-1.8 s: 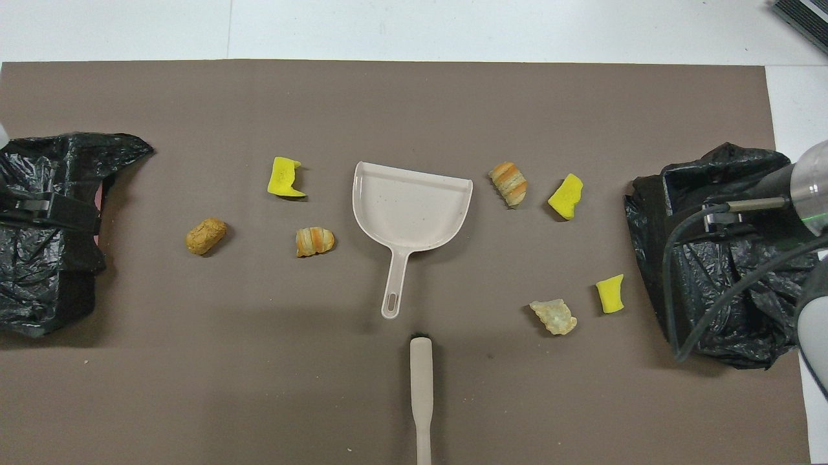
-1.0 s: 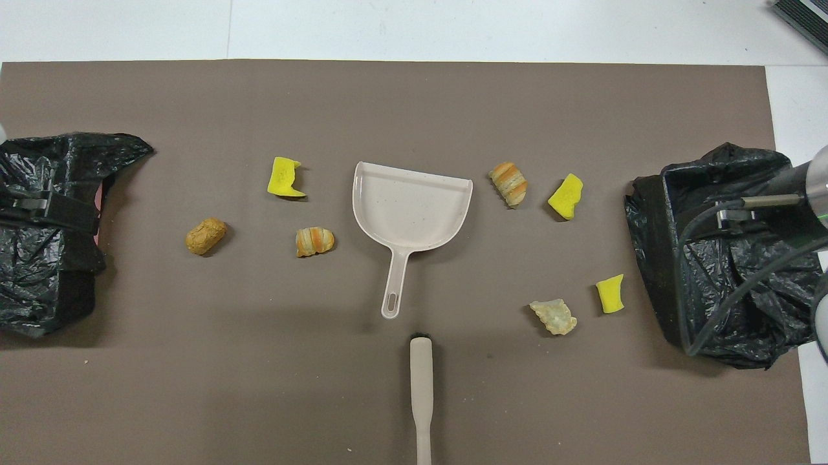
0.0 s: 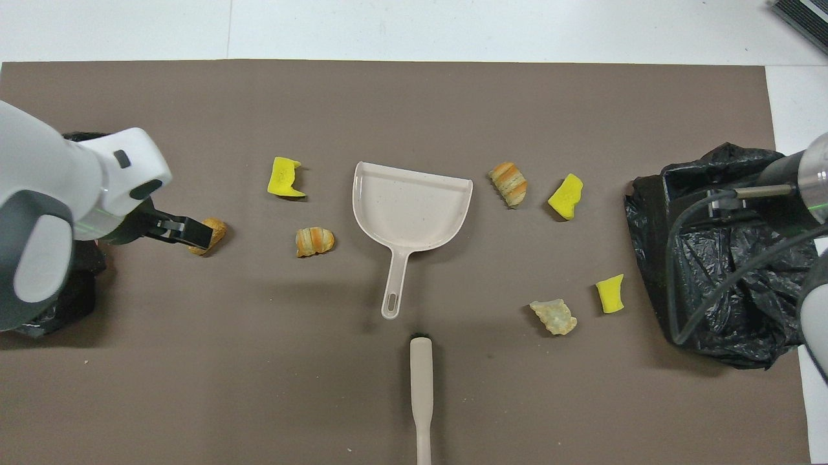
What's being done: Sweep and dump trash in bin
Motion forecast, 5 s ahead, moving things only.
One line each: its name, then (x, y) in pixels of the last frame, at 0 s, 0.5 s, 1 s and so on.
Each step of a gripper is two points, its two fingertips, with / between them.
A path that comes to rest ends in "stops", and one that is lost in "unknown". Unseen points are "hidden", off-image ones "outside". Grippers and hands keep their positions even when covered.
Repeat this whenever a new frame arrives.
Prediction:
beige dustpan: (409, 217) (409, 217) (409, 217) (409, 217) (409, 217) (410, 217) (412, 199) (418, 172) (425, 191) (429, 221) (431, 225)
beige hand brush: (422, 408) (422, 408) (422, 408) (422, 408) (422, 408) (423, 408) (405, 402) (363, 380) (287, 328) (184, 276) (155, 267)
robot's left gripper: (264, 275)/(212, 261) (342, 342)/(293, 328) (399, 422)/(349, 406) (444, 449)/(395, 435) (449, 450)/(401, 440) (428, 444)/(414, 443) (405, 436)/(391, 436) (363, 397)/(349, 399) (286, 330)/(271, 336) (191, 293)/(177, 300) (183, 291)/(169, 294)
robot's right gripper: (674, 203)/(605, 203) (521, 211)/(464, 204) (454, 236)/(403, 227) (423, 259)/(375, 248) (421, 285)/(377, 277) (409, 287)/(393, 284) (416, 267)/(399, 269) (483, 230)/(469, 239) (498, 220)/(492, 236) (516, 206)/(516, 223) (486, 210)/(489, 226)

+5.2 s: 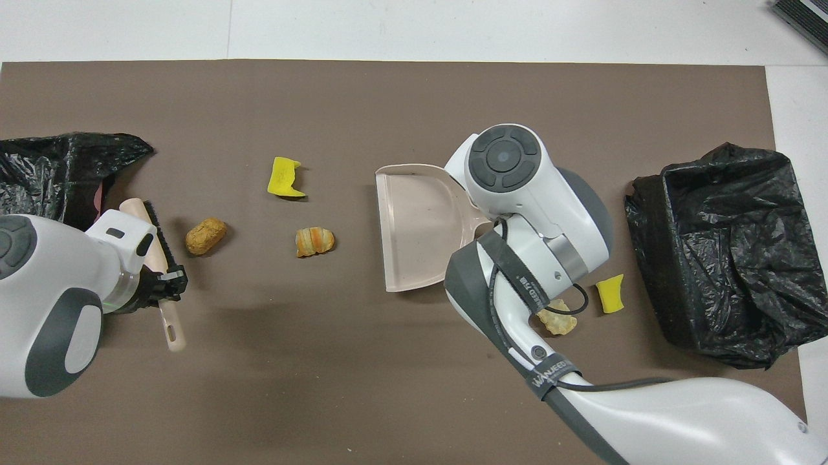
beige dustpan: (431, 226) (409, 235) (409, 231) (409, 230) (410, 229) (409, 227) (409, 225) (409, 224) (411, 222) (418, 216) (421, 215)
beige hand brush: (154, 267) (239, 252) (288, 253) (335, 267) (320, 234) (264, 212) (280, 224) (321, 241) (350, 258) (336, 248) (354, 256)
brown bread nugget: (206, 235) (265, 213) (318, 211) (353, 219) (397, 213) (396, 212) (395, 209) (396, 209) (407, 210) (415, 203) (420, 203)
striped croissant piece: (314, 242) (314, 242) (326, 249) (370, 258) (397, 253) (395, 251) (393, 248) (393, 247) (403, 247) (407, 242) (413, 242)
yellow sponge piece: (285, 178) (285, 178) (306, 171) (314, 177) (314, 177) (314, 177) (323, 179) (351, 188) (372, 201) (359, 183) (366, 184)
robot's left gripper: (204, 287)/(191, 288) (264, 273)/(252, 274) (302, 284)/(289, 283) (368, 296)/(355, 297) (329, 259)/(315, 262) (269, 240)/(256, 241) (293, 257)/(280, 255) (351, 292)/(339, 287) (347, 287)/(334, 283) (331, 282)/(316, 280) (382, 307)/(368, 305)
robot's right gripper: (482, 210)/(485, 226) (481, 208)/(484, 224) (481, 209)/(483, 225) (483, 208)/(484, 224) (484, 207)/(485, 223) (482, 207)/(484, 224) (482, 208)/(482, 224) (482, 208)/(482, 224) (488, 205)/(488, 221) (504, 198)/(503, 214) (492, 207)/(493, 223)

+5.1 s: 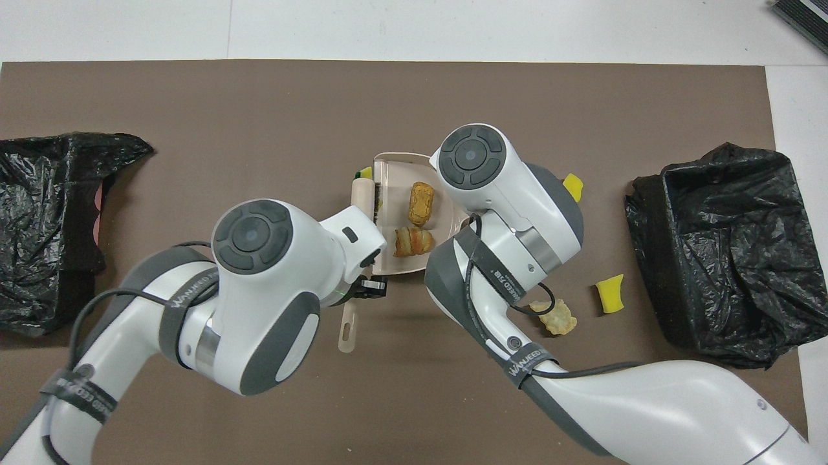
beige dustpan: (422, 214) (417, 225) (416, 227) (418, 227) (418, 229) (418, 238) (418, 238) (422, 229) (442, 212) (541, 196) (727, 219)
beige hand brush: (357, 257) (362, 340) (342, 359) (313, 341) (312, 338) (334, 317) (351, 302) (342, 294) (337, 297) (361, 332) (374, 368)
brown bread nugget: (420, 203) (413, 214) (412, 216) (414, 218) (413, 220) (411, 229) (412, 229) (419, 221) (441, 204) (540, 187) (725, 207)
striped croissant piece: (414, 242) (408, 258) (405, 261) (408, 262) (408, 264) (410, 273) (416, 273) (425, 265) (447, 249) (544, 239) (730, 262)
yellow sponge piece: (367, 185) (374, 267) (369, 273) (371, 274) (371, 276) (376, 286) (381, 283) (387, 272) (406, 255) (504, 241) (690, 261)
robot's left gripper: (384, 319)/(371, 316) (355, 378)/(341, 373) (340, 388)/(327, 383) (309, 373)/(294, 368) (323, 356)/(308, 358) (344, 339)/(330, 343) (380, 326)/(368, 330) (347, 305)/(335, 311) (359, 324)/(347, 328) (391, 391)/(378, 394) (380, 365)/(345, 373)
robot's right gripper: (491, 209)/(492, 225) (491, 210)/(491, 226) (490, 212)/(490, 228) (491, 214)/(492, 230) (489, 215)/(491, 231) (489, 216)/(491, 232) (489, 216)/(492, 231) (491, 211)/(493, 227) (534, 188)/(535, 205) (682, 164)/(684, 182) outside

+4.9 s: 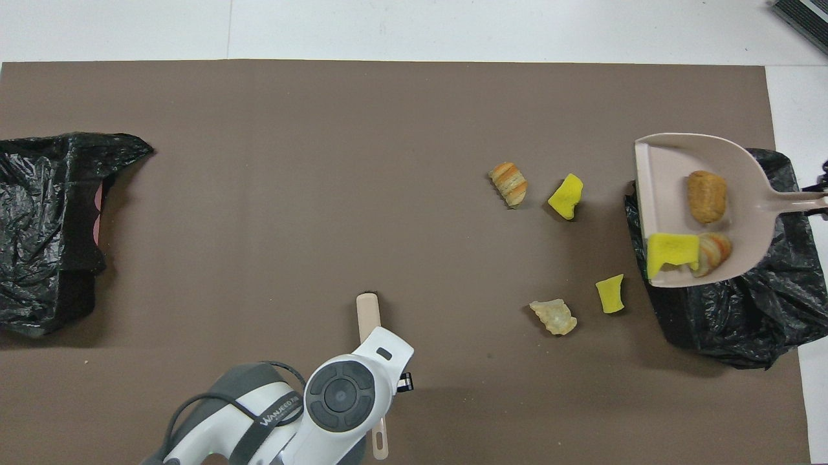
beige dustpan: (709, 208) (768, 248) (771, 261) (788, 260) (800, 257) (763, 231) (614, 168) (516, 139) (422, 131) (389, 147) (372, 161)
brown bread nugget: (706, 196) (769, 234) (755, 245) (704, 252) (705, 252) (708, 251) hidden hidden (708, 251) stops
striped croissant piece: (709, 253) (777, 285) (761, 291) (742, 295) (742, 301) (739, 307) hidden (739, 307) stops
yellow sponge piece: (671, 252) (731, 284) (717, 290) (710, 288) (711, 286) (712, 279) hidden hidden (710, 273) stops
robot's left gripper: (386, 383)/(361, 389) (344, 306)/(292, 316) (244, 253)/(185, 257) (141, 243)/(80, 239) (62, 240)/outside (45, 239)/outside (40, 240)/outside (44, 240)/outside (49, 239)/outside (58, 236)/outside (57, 236)/outside
robot's right gripper: (813, 190)/(816, 210) outside outside outside outside outside (697, 191)/(682, 210) (529, 185)/(511, 194) (423, 206)/(406, 208) (390, 216)/(374, 216) (385, 225)/(368, 225)

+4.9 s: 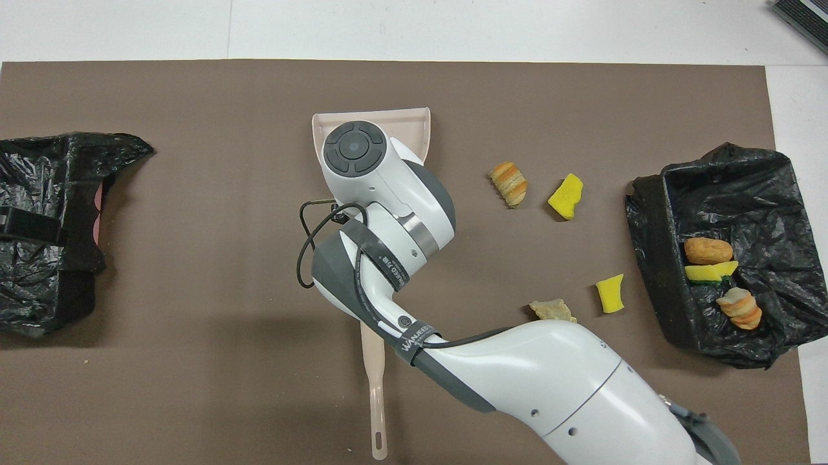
beige dustpan: (373, 160) (371, 163) (371, 163) (371, 163) (371, 163) (371, 163) (371, 163) (363, 158) (355, 154) (344, 157) (351, 199)
beige hand brush: (374, 368) (374, 368) (374, 368) (374, 368) (374, 368) (375, 368) (381, 366) (491, 352) (602, 339) (614, 345) (584, 346)
small yellow sponge piece: (611, 293) (611, 293) (611, 293) (611, 293) (611, 293) (611, 293) (611, 293) (611, 293) (611, 293) (608, 292) (583, 282)
robot's left gripper: (56, 236)/outside (58, 236)/outside (103, 222)/(29, 212) (244, 199)/(183, 190) (336, 191)/(282, 186) (373, 190)/(323, 188) (389, 206)/(345, 205) (375, 208)/(360, 208) (338, 200)/(322, 196) (311, 212)/(298, 203) (297, 226)/(291, 211)
robot's right gripper: (385, 224)/(369, 225) (391, 225)/(352, 226) (377, 302)/(324, 307) (389, 383)/(339, 390) (404, 428)/(363, 431) (391, 427)/(377, 428) (420, 418)/(405, 416) (525, 405)/(509, 399) (603, 398)/(587, 391) (628, 418)/(612, 412) (589, 411)/(574, 406)

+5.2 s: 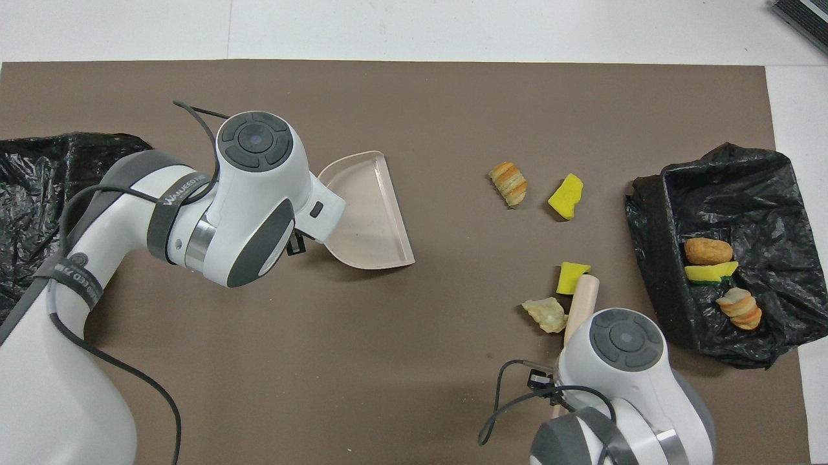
beige dustpan: (354, 218) (373, 256) (383, 269) (383, 271) (383, 272) (385, 263) (382, 259) (378, 265) (377, 270) (374, 267) (365, 261)
beige hand brush: (571, 346) (510, 306) (450, 300) (472, 266) (504, 230) (589, 194) (586, 198) (507, 228) (432, 265) (443, 265) (461, 267)
striped croissant piece: (508, 183) (508, 183) (508, 183) (508, 183) (508, 183) (508, 183) (502, 183) (467, 190) (379, 238) (365, 257) (353, 251)
yellow sponge piece: (565, 196) (565, 196) (565, 196) (565, 196) (565, 196) (565, 196) (549, 202) (483, 226) (411, 266) (407, 257) (409, 239)
small yellow sponge piece: (572, 278) (516, 242) (444, 234) (405, 245) (371, 253) (368, 244) (365, 241) (359, 249) (361, 254) (351, 263) (338, 261)
pale pastry scrap: (545, 314) (488, 298) (431, 304) (425, 302) (419, 299) (420, 283) (420, 277) (417, 275) hidden (400, 294) (384, 280)
robot's left gripper: (293, 235)/(290, 220) (309, 265)/(308, 249) (324, 290)/(322, 274) (325, 291)/(323, 275) (323, 290)/(320, 274) (325, 283)/(320, 267) (325, 295)/(317, 281) (324, 297)/(316, 283) (322, 299)/(316, 284) (317, 293)/(312, 277) (292, 275)/(289, 259)
robot's right gripper: (561, 398)/(546, 393) (511, 361)/(497, 356) (440, 361)/(426, 359) (448, 336)/(433, 336) (525, 280)/(510, 281) (616, 244)/(600, 245) (618, 249)/(603, 252) (533, 274)/(520, 277) (460, 316)/(447, 321) (484, 318)/(470, 323) (488, 324)/(474, 327)

